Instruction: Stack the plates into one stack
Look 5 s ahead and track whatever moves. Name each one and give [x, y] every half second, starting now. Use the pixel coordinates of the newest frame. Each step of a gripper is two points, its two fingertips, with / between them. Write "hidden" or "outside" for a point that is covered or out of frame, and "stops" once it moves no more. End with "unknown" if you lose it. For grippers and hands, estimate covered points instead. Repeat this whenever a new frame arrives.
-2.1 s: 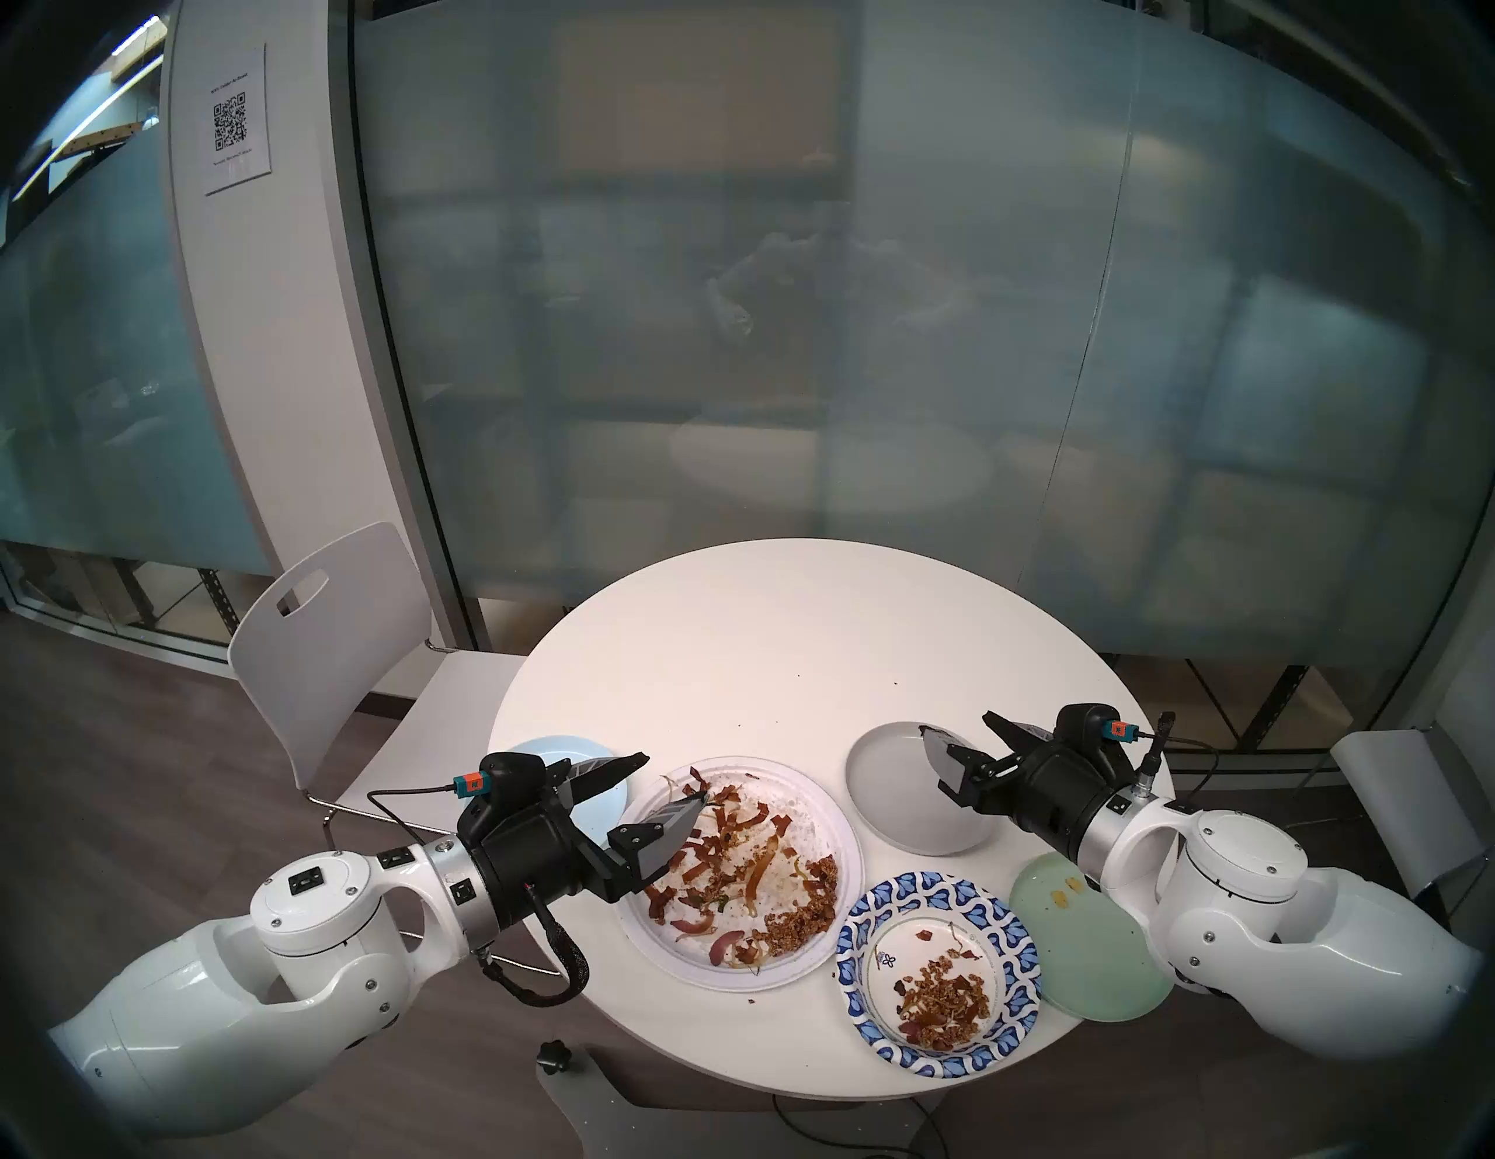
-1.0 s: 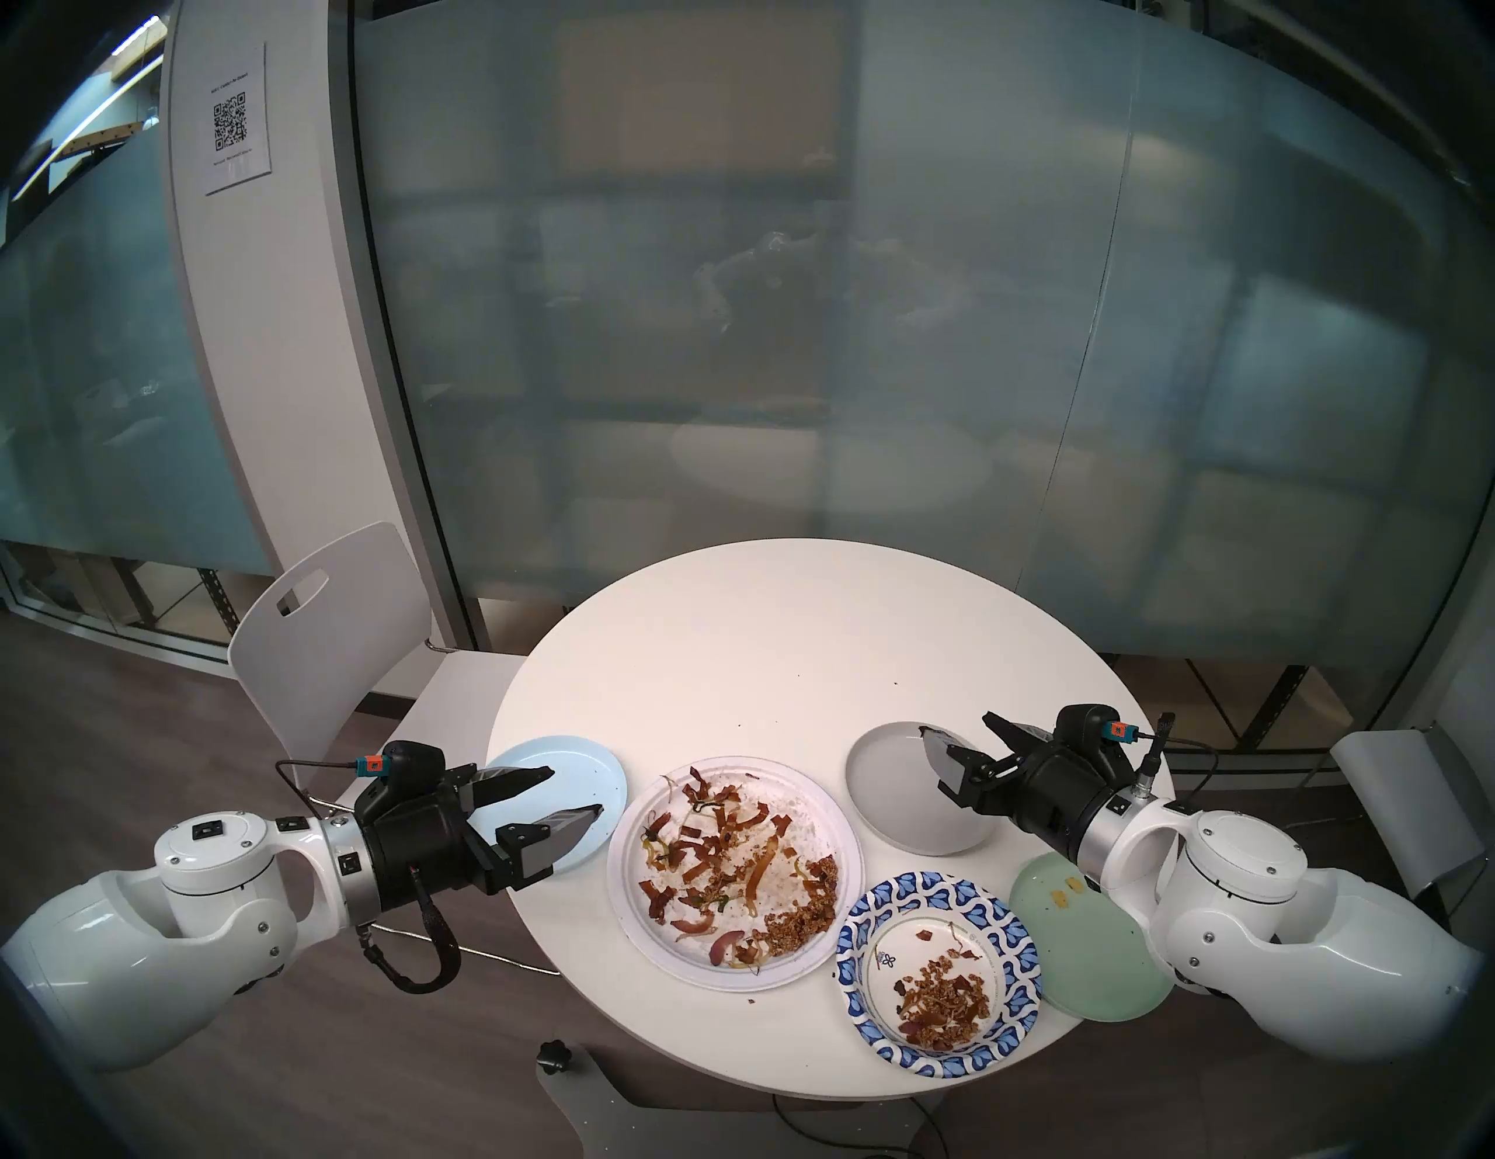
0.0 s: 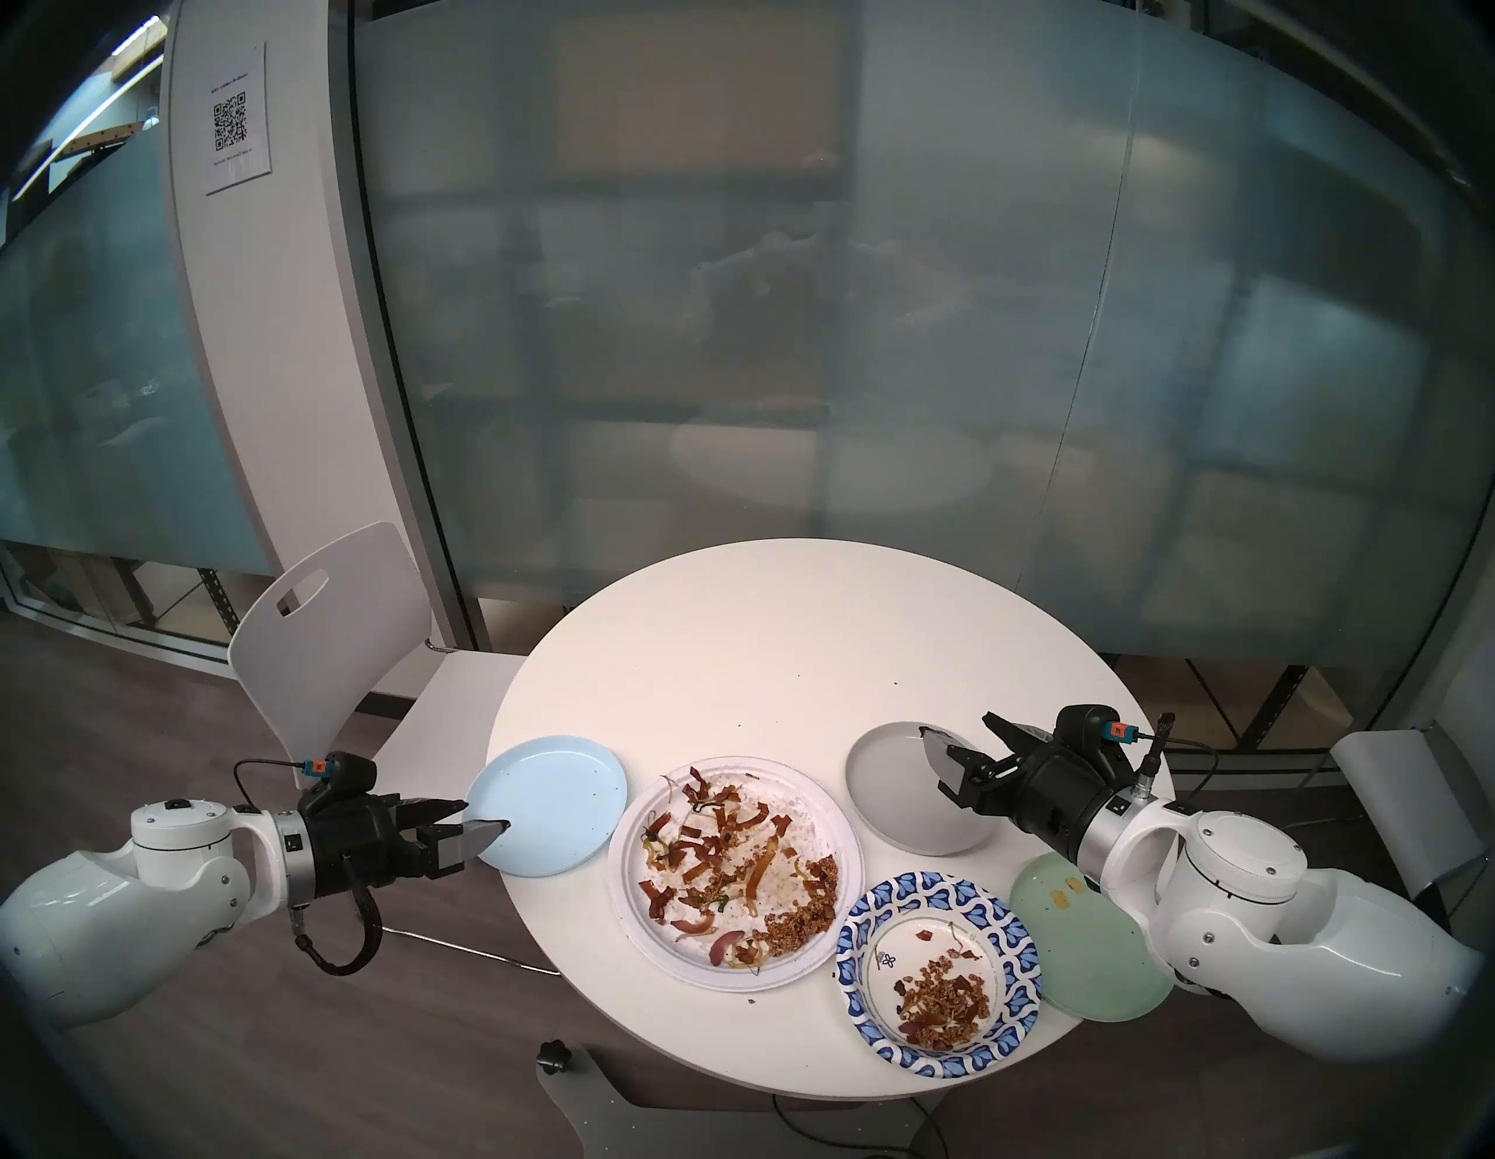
large white plate with food scraps: [733, 874] [733, 874] [733, 874] [733, 874] [733, 874] [733, 874] [740, 885] [750, 904] [745, 935] stops
robot's left gripper: [463, 803]/[504, 819] [457, 803]/[500, 810] [473, 798]/[508, 802] [481, 788]/[509, 791] [469, 779]/[500, 783] [474, 791]/[505, 800] [483, 800]/[510, 808] [494, 800]/[509, 804] [485, 783]/[488, 784] [504, 755]/[506, 755] [504, 744]/[506, 743]

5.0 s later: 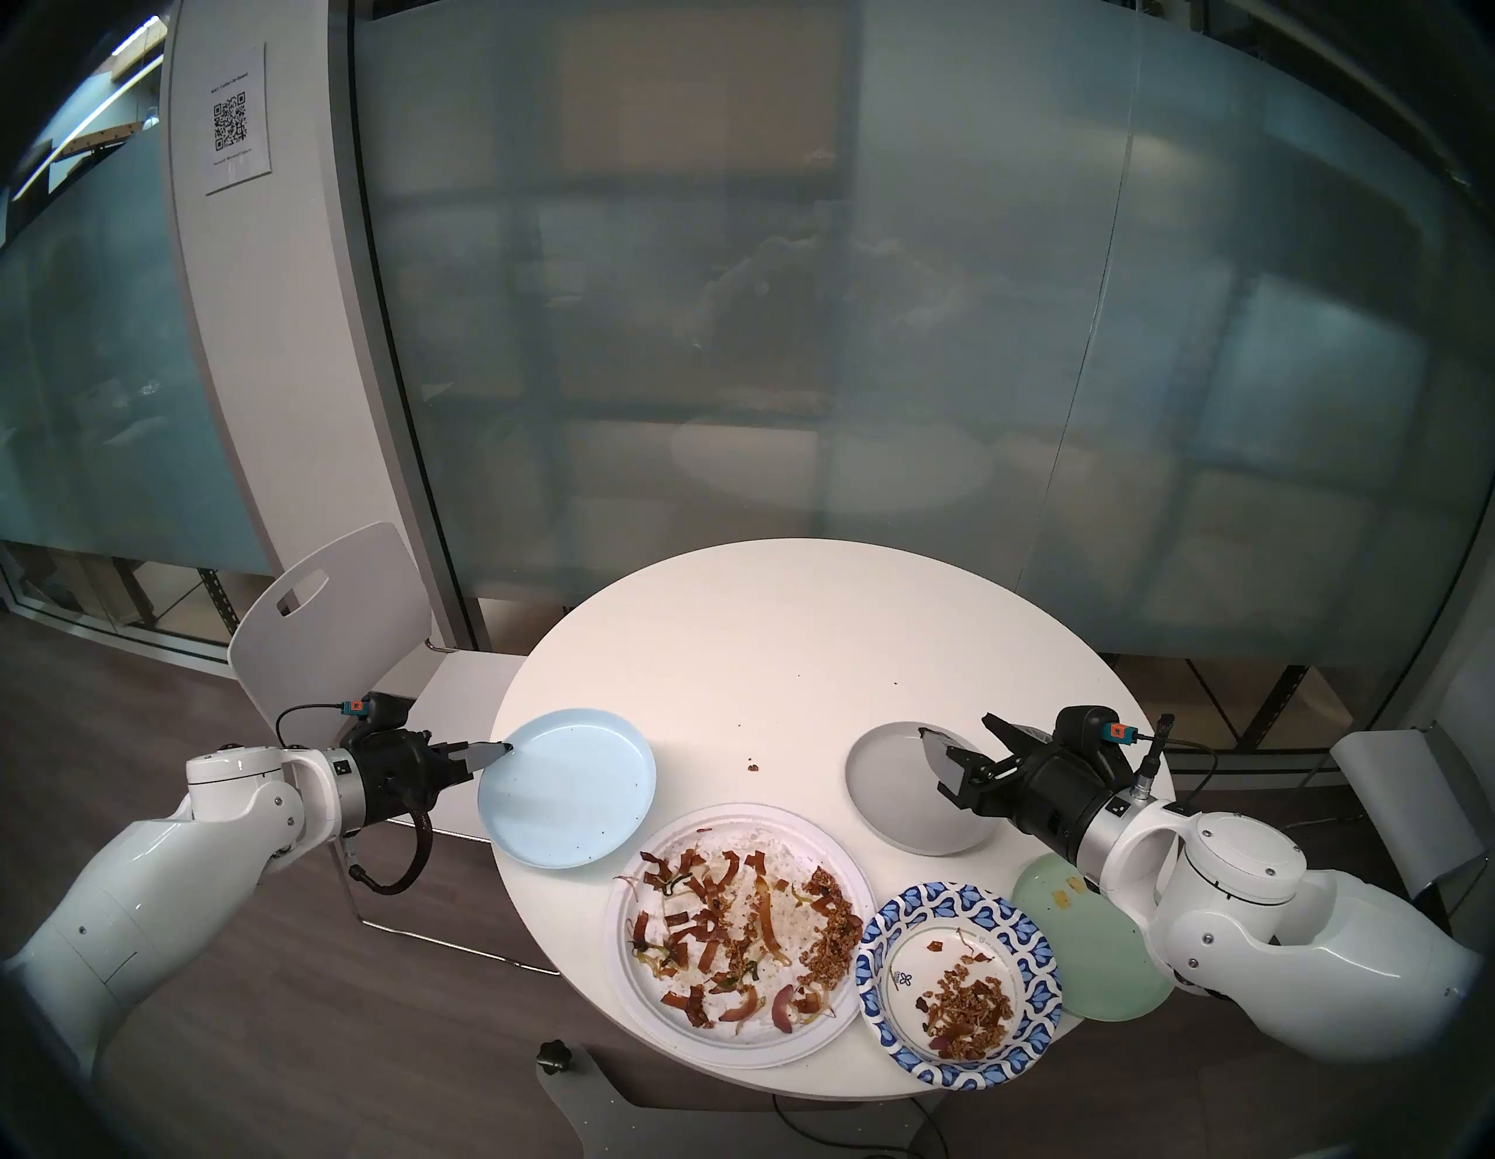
light blue plate: [568, 790] [623, 824] [701, 881] [715, 890] [727, 900] stops
robot's left gripper: [504, 744]/[506, 743] [564, 767]/[565, 767] [639, 811]/[641, 812] [673, 826]/[675, 827] [664, 816]/[671, 820] [640, 796]/[678, 820] [621, 732]/[672, 767] stops
robot's right gripper: [982, 724]/[922, 731] [982, 724]/[922, 731] [982, 724]/[922, 732] [982, 724]/[922, 732] [982, 724]/[922, 732] [982, 724]/[922, 732] [982, 724]/[922, 732] [987, 725]/[928, 732] [1032, 734]/[980, 737] [1043, 782]/[995, 788] [1027, 794]/[984, 801]

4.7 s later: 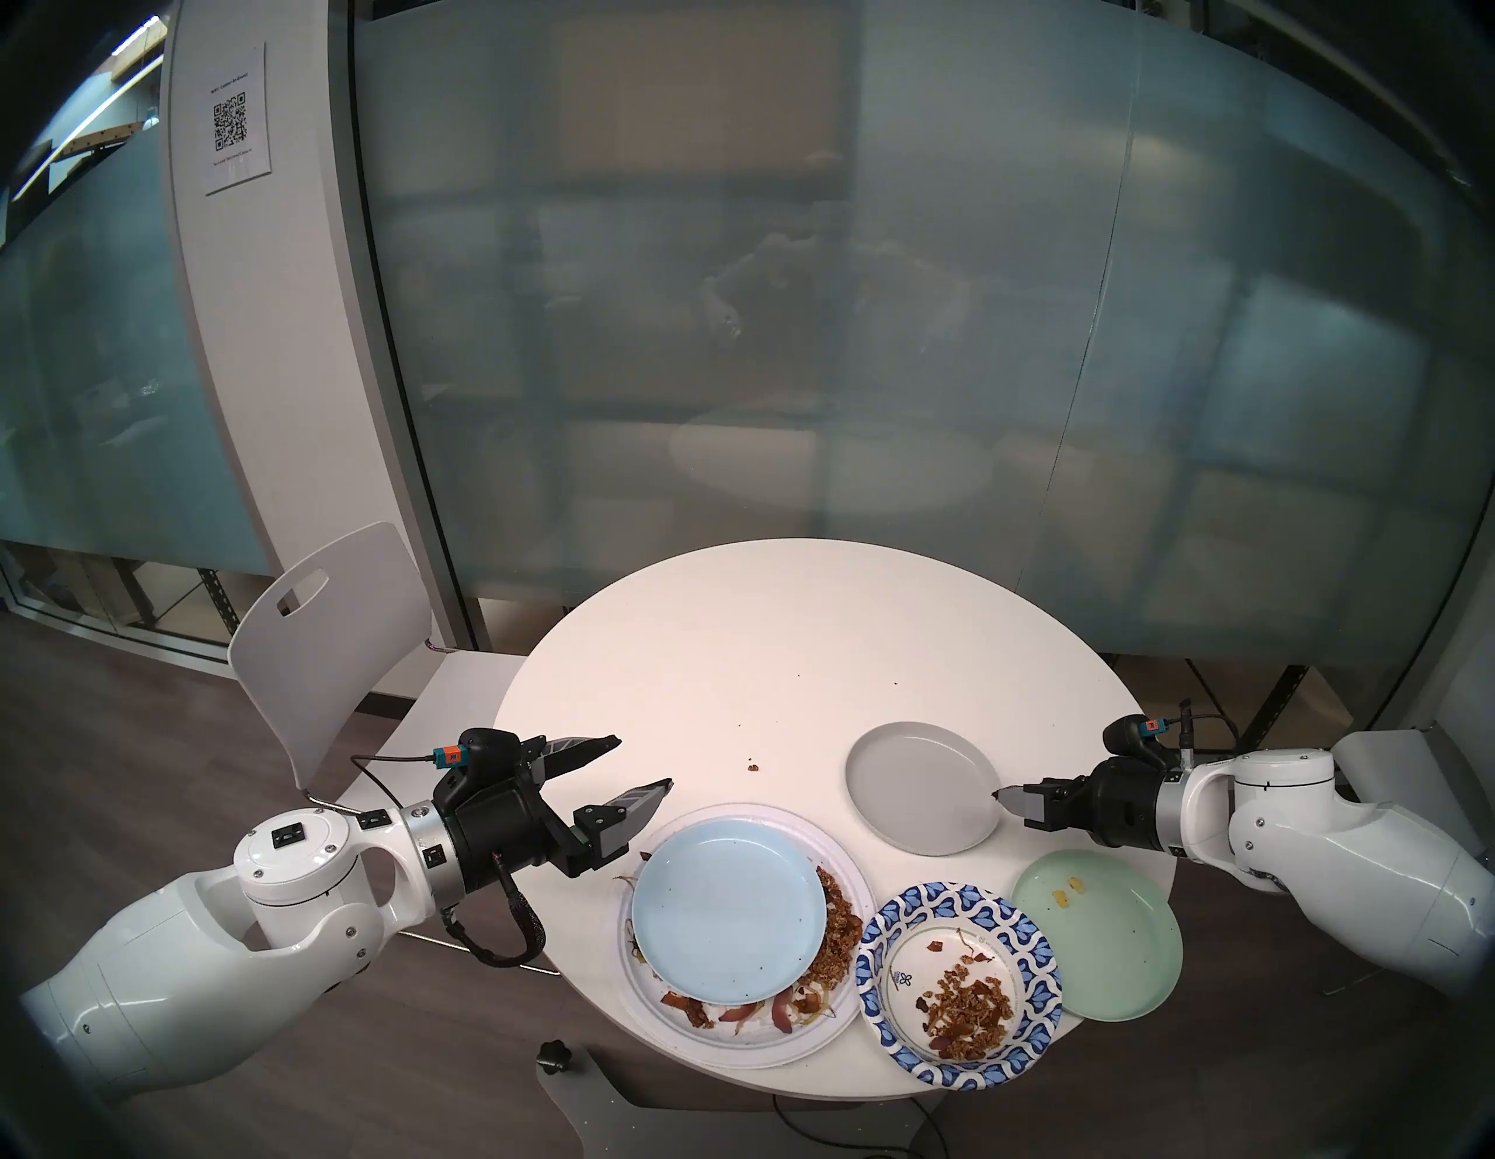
gray plate: [925, 787] [925, 787] [918, 794] [913, 795] [898, 754] [844, 750] [791, 796] [754, 845] [729, 880] stops
robot's right gripper: [1041, 786]/[993, 793] [1018, 798]/[983, 803] [997, 797]/[967, 801] [974, 781]/[964, 783] [964, 724]/[963, 724] [900, 711]/[898, 711] [848, 750]/[846, 750] [806, 788]/[805, 789] [778, 809]/[776, 810] stops

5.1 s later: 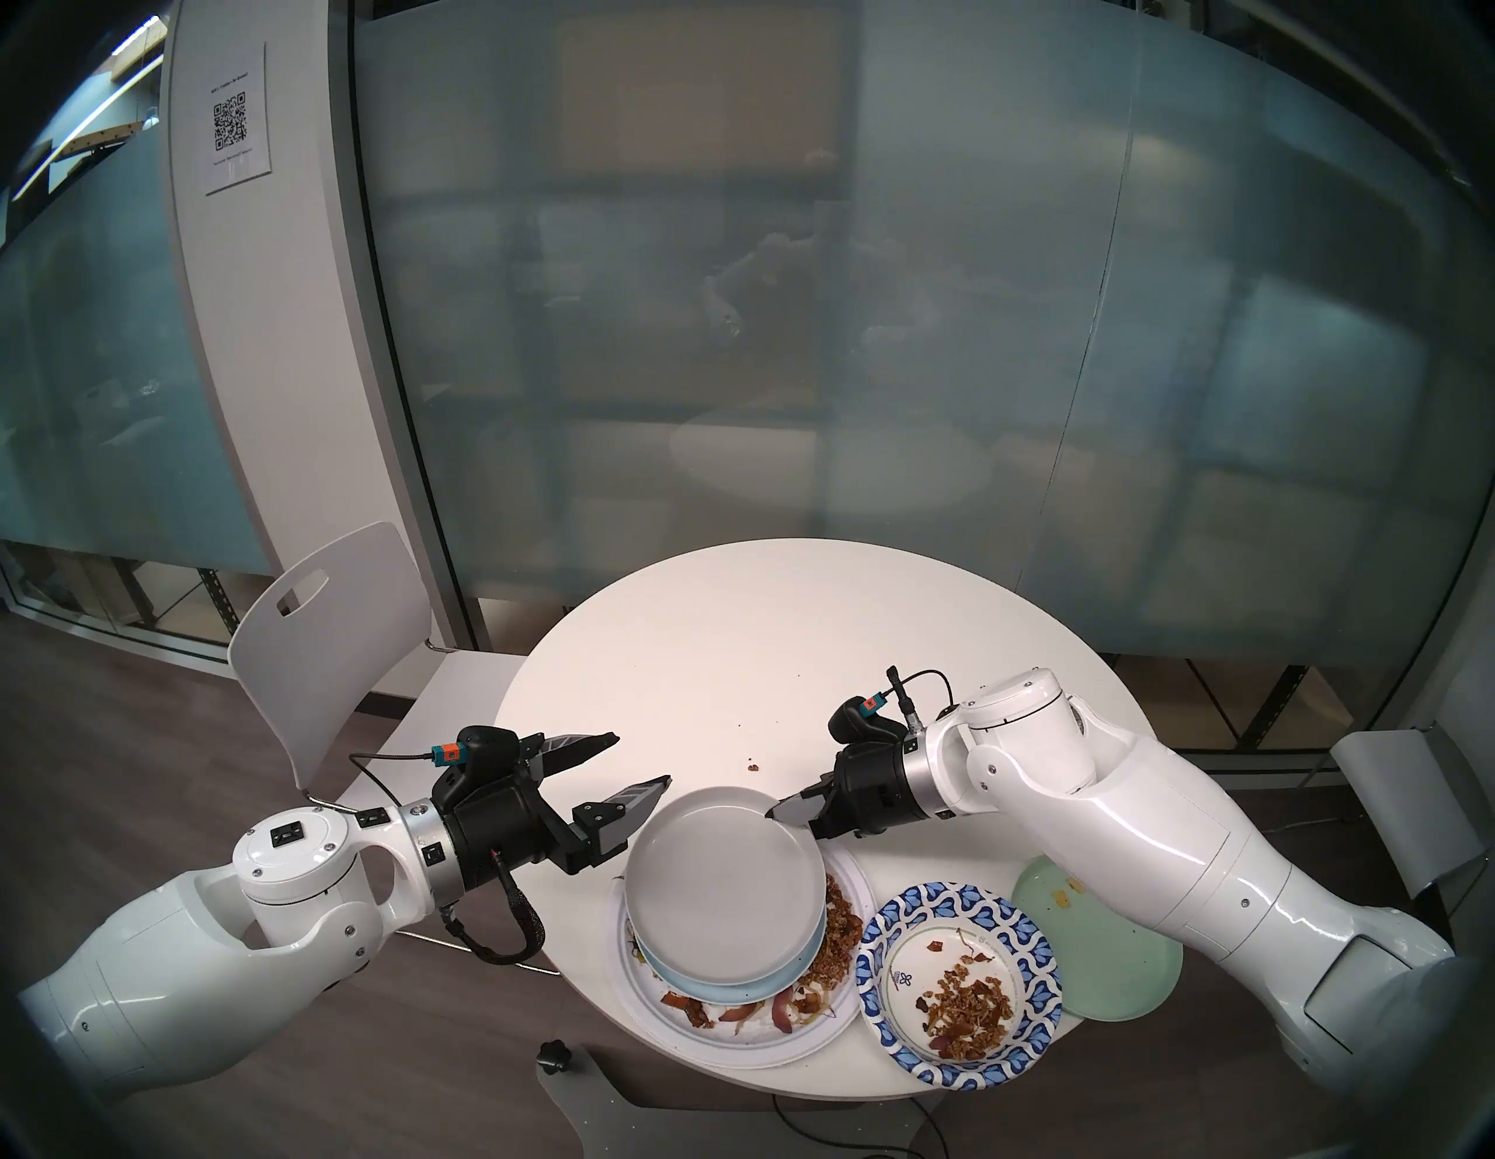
robot's right gripper: [774, 811]/[773, 813] [776, 814]/[770, 820] [785, 786]/[762, 804] [855, 744]/[832, 756] [920, 758]/[896, 769] [976, 784]/[950, 794] [1009, 814]/[981, 822] [1037, 800]/[990, 808] [1116, 841]/[1064, 840] [1209, 884]/[1154, 877] [1235, 939]/[1189, 933]

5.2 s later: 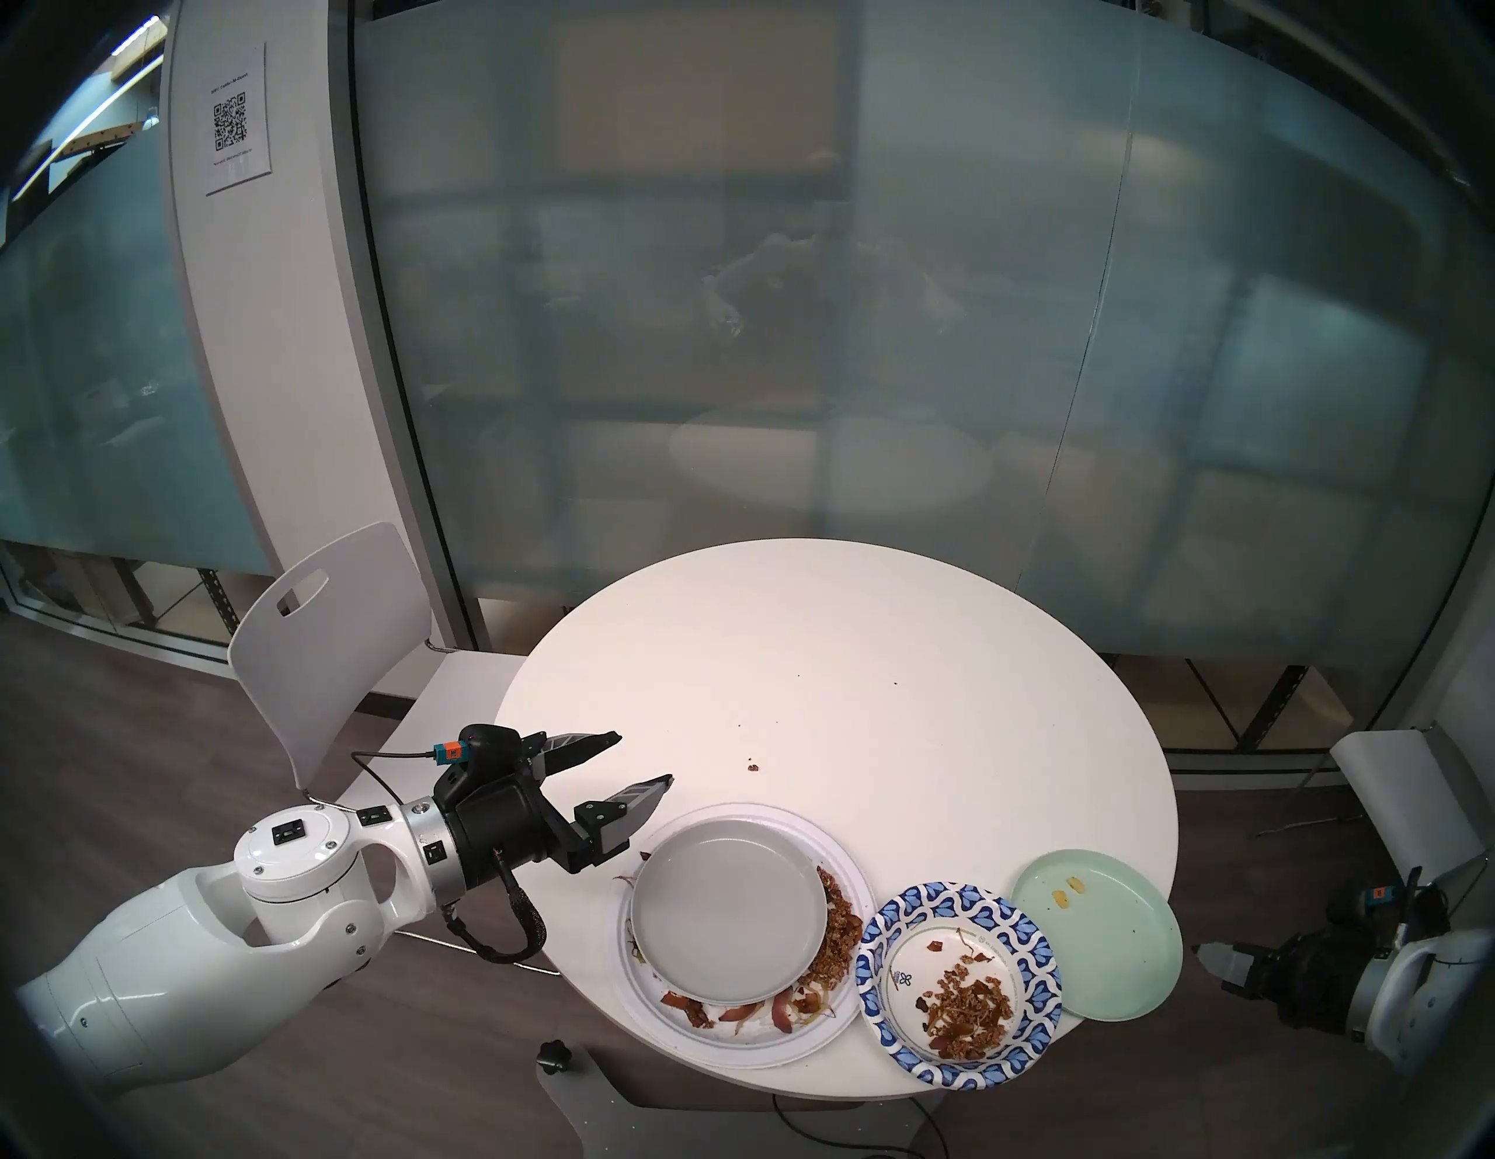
green plate: [1096, 935] [1096, 935] [1096, 935] [1094, 933] [1093, 932] [1091, 930] [1090, 923] [1094, 895] [1071, 842] [981, 828] [893, 840]
robot's right gripper: [1227, 955]/[1191, 952] [1203, 984]/[1169, 981] [1189, 981]/[1157, 977] [1173, 974]/[1145, 969] [1166, 972]/[1138, 966] [1163, 952]/[1147, 949] [1156, 931]/[1154, 930] [1163, 898]/[1162, 898] [1142, 847]/[1140, 845] [1044, 815]/[1042, 814] [958, 811]/[956, 811]

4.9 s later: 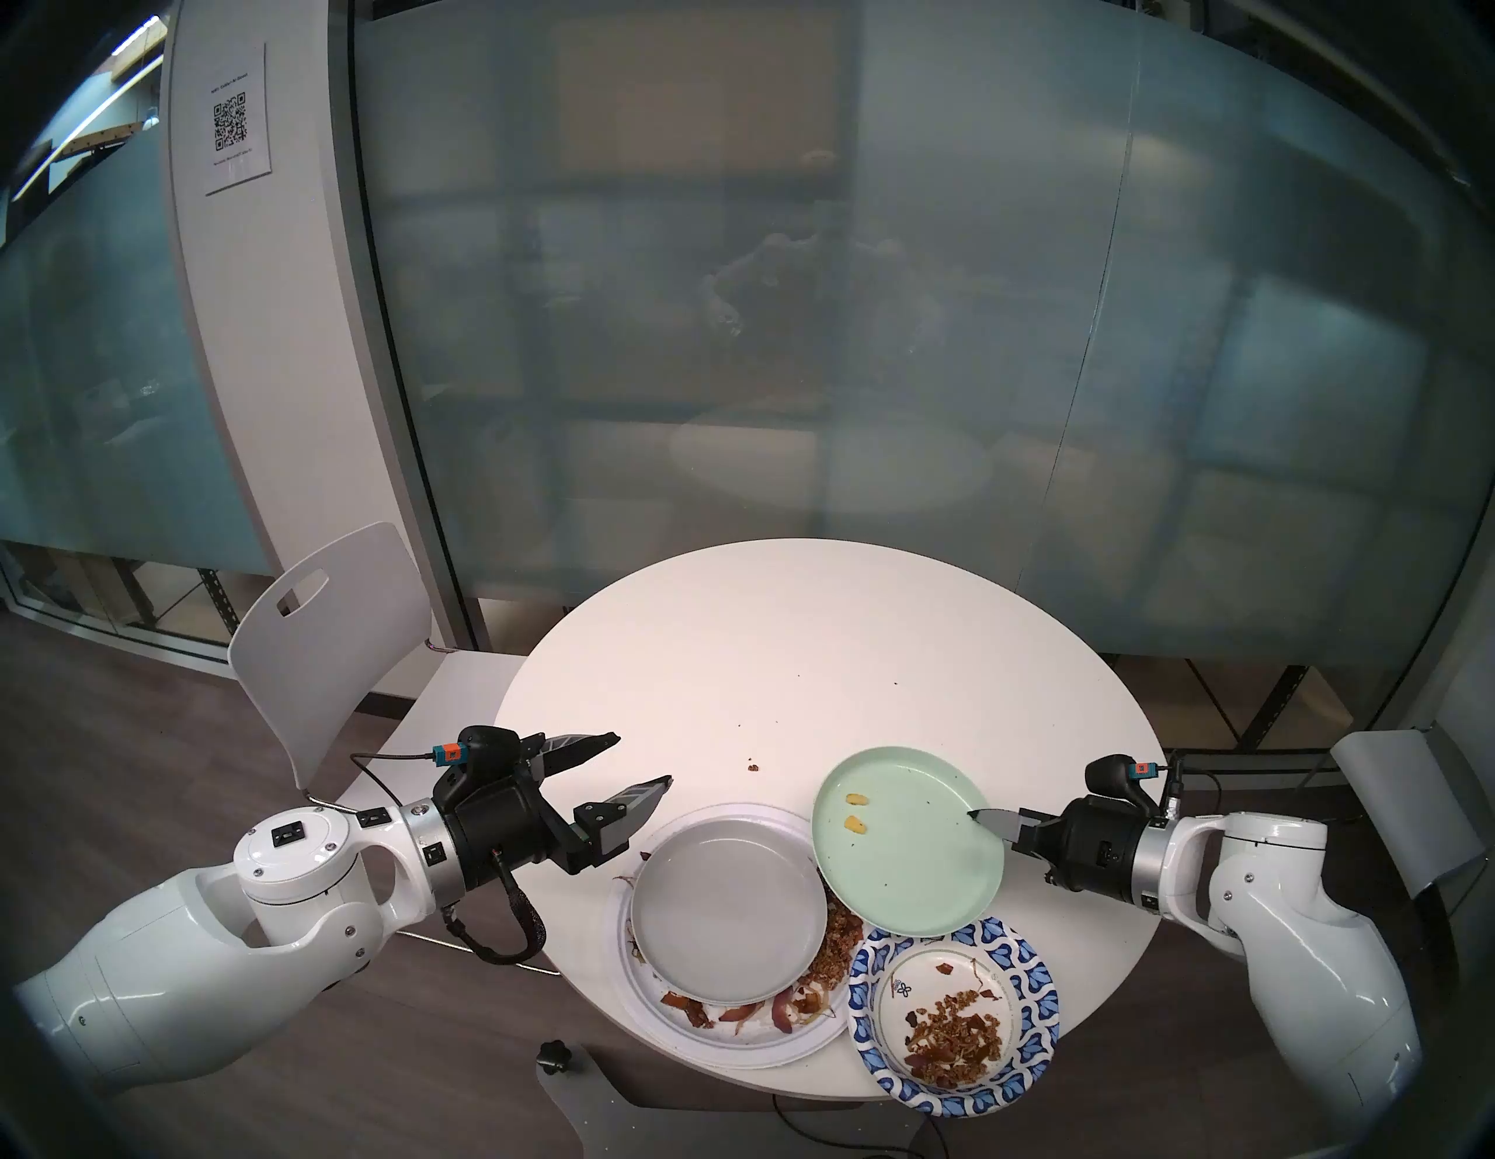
green plate: [909, 841] [832, 837] [789, 852] [747, 867] [715, 881] [727, 893] [734, 901] stops
robot's right gripper: [971, 814]/[970, 814] [898, 802]/[897, 802] [829, 801]/[828, 801] [797, 818]/[796, 819] [771, 838]/[769, 839] [796, 832]/[794, 833] [788, 838]/[787, 839] [789, 825]/[788, 825] [838, 789]/[795, 810] [923, 808]/[882, 827] [997, 836]/[955, 851]

